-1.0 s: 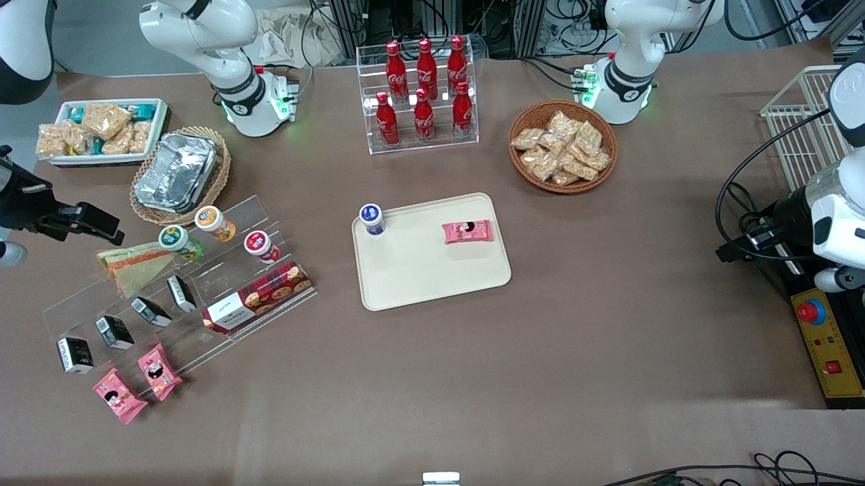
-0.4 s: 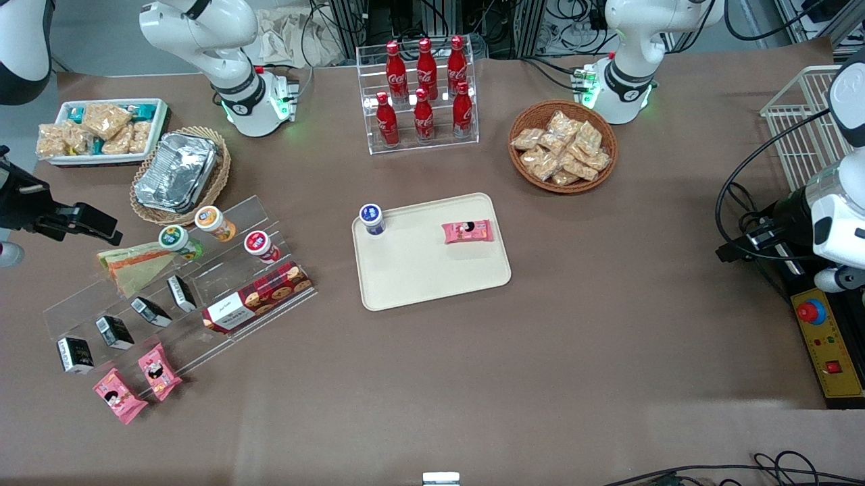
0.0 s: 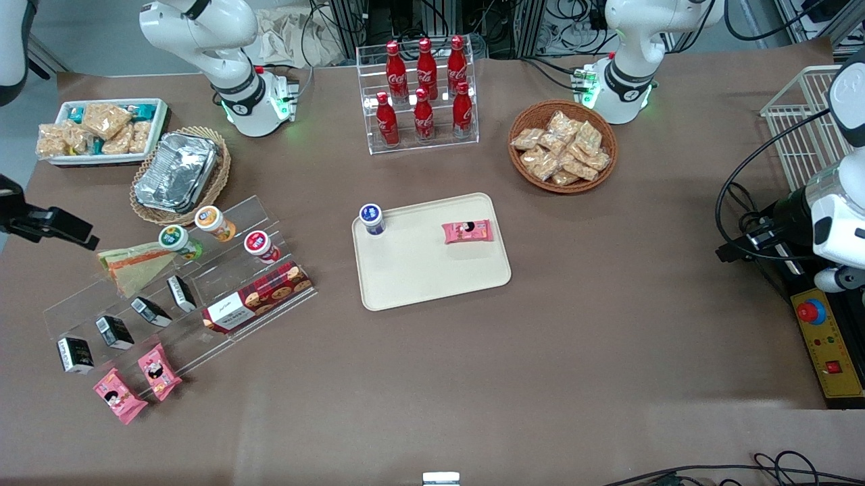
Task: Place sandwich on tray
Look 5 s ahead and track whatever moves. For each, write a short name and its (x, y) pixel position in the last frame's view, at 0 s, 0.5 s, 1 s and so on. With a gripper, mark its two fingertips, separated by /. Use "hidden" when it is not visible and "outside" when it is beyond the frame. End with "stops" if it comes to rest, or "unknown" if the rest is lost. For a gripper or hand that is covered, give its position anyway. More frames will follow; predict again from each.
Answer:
wrapped triangular sandwich: (135, 266) (135, 266) (135, 266) (135, 266) (135, 266) (135, 266) (135, 266) (135, 266) (135, 266) (116, 252) (150, 245)
gripper: (46, 237)/(97, 244) (42, 236)/(75, 264) (39, 245)/(61, 281) (62, 259)/(82, 293) (81, 255)/(101, 287) (87, 249)/(106, 279) (104, 255)/(123, 284) (121, 262)/(134, 280) (125, 265)/(133, 276) (92, 257)/(97, 264) (122, 253)/(127, 260)

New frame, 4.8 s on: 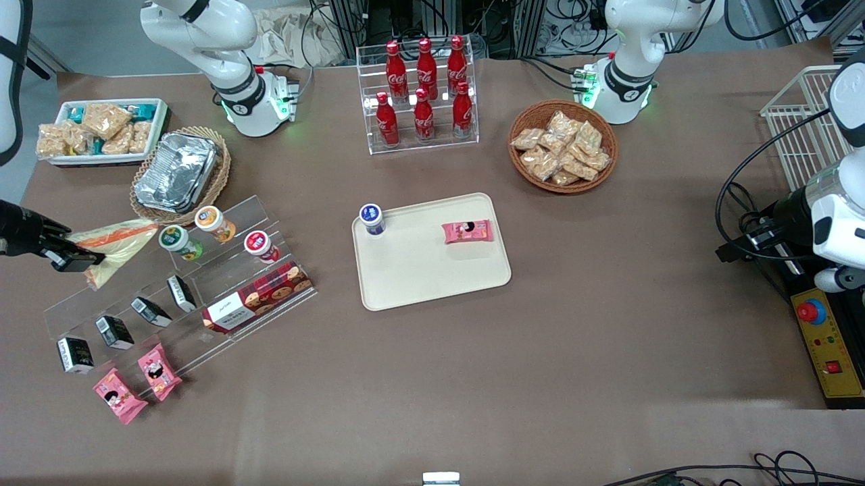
wrapped triangular sandwich: (112, 248) (201, 241) (299, 248) (365, 264) (397, 277) (414, 279) (423, 279) stops
gripper: (98, 253)/(104, 260) (186, 247)/(192, 255) (285, 247)/(290, 256) (353, 267)/(355, 277) (388, 275)/(390, 284) (415, 271)/(417, 279) (411, 272)/(414, 290) (409, 270)/(415, 304) (391, 254)/(403, 290) (346, 221)/(374, 252) (234, 211)/(277, 228)

